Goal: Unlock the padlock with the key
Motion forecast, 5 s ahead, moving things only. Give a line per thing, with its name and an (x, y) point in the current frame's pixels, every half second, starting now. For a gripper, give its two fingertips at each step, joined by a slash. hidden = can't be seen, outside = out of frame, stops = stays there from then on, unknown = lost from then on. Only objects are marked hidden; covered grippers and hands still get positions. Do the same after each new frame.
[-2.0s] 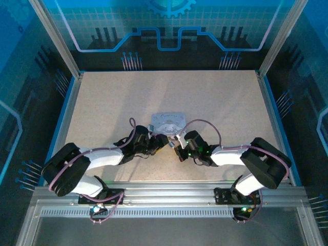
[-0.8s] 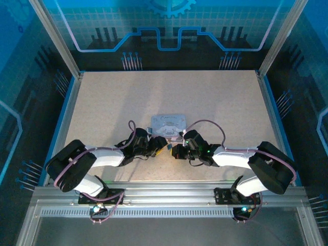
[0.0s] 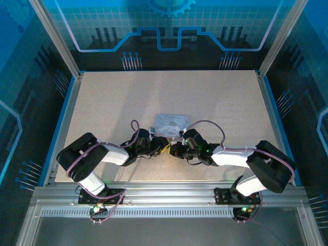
robot's right gripper: (169, 151)/(170, 151) (170, 150)/(172, 151) (173, 147)/(179, 148) (176, 144)/(190, 140) (172, 158)/(180, 139) (172, 160)/(176, 144) (168, 156)/(170, 146) (168, 152)/(169, 147) (167, 148)/(167, 148) stops

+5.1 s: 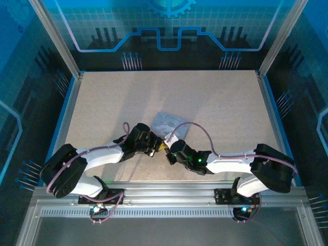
light blue and pink tin box: (170, 129) (170, 129) (170, 129) (171, 127) (174, 126) (176, 126) (176, 126) (176, 126) (169, 126) stops
small blue padlock: (166, 145) (167, 144) (168, 143) (171, 142) (173, 143) stops
robot's left gripper: (164, 144)/(164, 144) (164, 144)/(164, 143) (164, 146)/(166, 142) (159, 149)/(163, 142) (151, 143)/(158, 136) (149, 137)/(157, 129) (152, 129)/(163, 123) (153, 133)/(164, 128) (150, 138)/(161, 132) (149, 141)/(159, 134) (149, 141)/(160, 134)
robot's right gripper: (167, 146)/(167, 146) (168, 147)/(168, 147) (168, 147)/(169, 147) (173, 147)/(173, 147) (177, 149)/(177, 149) (179, 148)/(182, 149) (190, 139)/(197, 141) (186, 140)/(193, 142) (177, 130)/(185, 132) (179, 135)/(187, 135) (173, 140)/(180, 139)

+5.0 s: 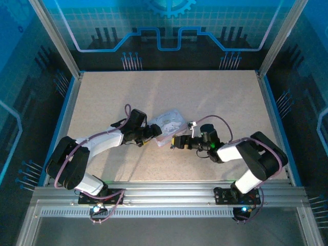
small blue padlock: (174, 143) (173, 143) (173, 143) (173, 145) (173, 145) (172, 145) (173, 144) (174, 143) (176, 141) (184, 146) (193, 155)
small metal key: (172, 148) (172, 148) (172, 148) (171, 149) (171, 149) (170, 149) (169, 149) (171, 147) (173, 145) (181, 150) (190, 161)
robot's left gripper: (149, 141)/(160, 134) (149, 141)/(160, 134) (149, 141)/(160, 134) (149, 141)/(160, 135) (149, 142)/(160, 135) (149, 142)/(160, 135) (149, 142)/(160, 135) (148, 143)/(159, 136) (147, 144)/(158, 137) (144, 139)/(156, 133) (138, 130)/(152, 125)
robot's right gripper: (172, 140)/(180, 139) (168, 139)/(174, 139) (169, 140)/(174, 139) (171, 141)/(174, 140) (173, 141)/(174, 141) (173, 142)/(174, 142) (175, 142)/(175, 142) (177, 140)/(177, 140) (180, 138)/(180, 138) (187, 142)/(187, 142) (195, 154)/(196, 154)

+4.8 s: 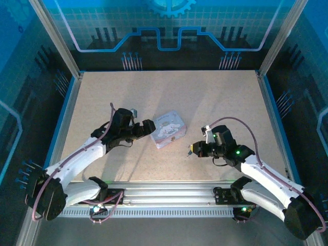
small blue padlock: (191, 151) (196, 162) (190, 162) (184, 162) (180, 162) stops
small metal key: (188, 156) (194, 168) (188, 168) (183, 167) (179, 167) stops
robot's left gripper: (140, 134)/(154, 127) (134, 129)/(149, 125) (134, 132)/(148, 128) (132, 132)/(147, 129) (131, 132)/(146, 128) (131, 132)/(146, 129) (129, 129)/(144, 125) (119, 121)/(136, 118) (105, 115)/(125, 113) (100, 119)/(119, 116) (100, 119)/(119, 117)
robot's right gripper: (192, 147)/(193, 147) (197, 159)/(197, 159) (194, 161)/(194, 161) (186, 158)/(187, 158) (176, 158)/(177, 158) (176, 159)/(179, 158) (178, 148)/(183, 147) (195, 128)/(202, 127) (207, 121)/(224, 122) (213, 122)/(231, 121) (211, 121)/(228, 119)

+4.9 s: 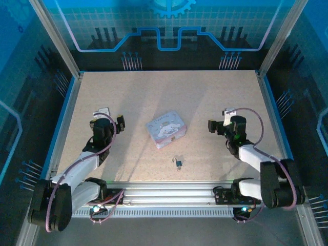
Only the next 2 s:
robot's left gripper: (99, 119)/(118, 116) (104, 119)/(122, 118) (109, 117)/(126, 117) (109, 118)/(126, 118) (106, 114)/(123, 114)
robot's right gripper: (212, 120)/(229, 119) (208, 119)/(225, 115) (210, 116)/(227, 112) stops

